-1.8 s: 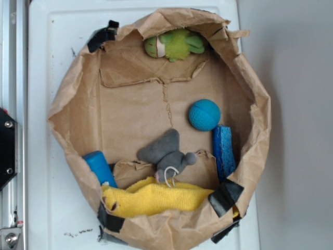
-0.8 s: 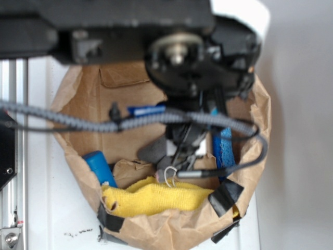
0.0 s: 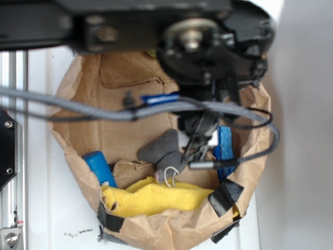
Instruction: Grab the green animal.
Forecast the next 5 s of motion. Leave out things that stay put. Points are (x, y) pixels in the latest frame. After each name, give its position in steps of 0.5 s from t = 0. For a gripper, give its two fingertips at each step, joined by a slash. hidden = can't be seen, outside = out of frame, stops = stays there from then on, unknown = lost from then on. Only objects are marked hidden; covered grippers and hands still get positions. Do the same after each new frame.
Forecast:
black robot gripper: (196, 140)/(203, 83) (189, 111)/(194, 59) (180, 119)/(186, 71) (173, 142)/(179, 95) (166, 159)/(172, 112) (186, 124)/(194, 78) (197, 102)/(200, 55) (195, 99)/(199, 53) (192, 96)/(196, 52) (187, 94)/(193, 53) (186, 97)/(194, 55)

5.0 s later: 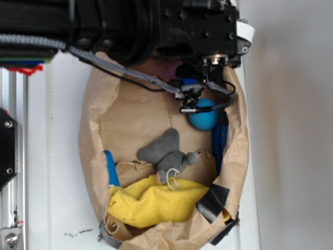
black robot gripper: (186, 97)/(194, 55) (171, 102)/(182, 58) (177, 99)/(187, 55) (183, 96)/(192, 51) (182, 94)/(191, 49) (172, 96)/(182, 48) (170, 95)/(178, 44) (174, 93)/(182, 43) (187, 91)/(193, 43) (186, 90)/(193, 43) (184, 89)/(193, 43)

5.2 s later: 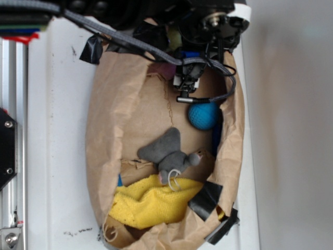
blue dimpled ball: (203, 114) (203, 114) (206, 113) (208, 106) (216, 108) (222, 109) (222, 106) stops
black robot gripper: (184, 89)/(194, 43) (186, 87)/(196, 43) (191, 85)/(201, 43) (197, 76)/(204, 39) (194, 69)/(200, 34) (188, 67)/(196, 33) (184, 65)/(193, 32) (179, 69)/(192, 33) (176, 77)/(190, 35) (176, 68)/(185, 37) (177, 64)/(185, 37)

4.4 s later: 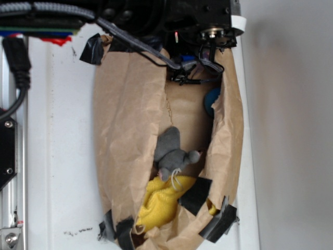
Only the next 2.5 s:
green plush animal: hidden hidden hidden hidden (129, 60) (124, 93)
blue plastic bottle: hidden hidden hidden hidden (123, 170) (133, 168)
black robot gripper: (176, 69)/(185, 36) (177, 65)/(185, 37) (171, 65)/(180, 39) (156, 72)/(166, 44) (142, 79)/(152, 49) (140, 111)/(150, 82)

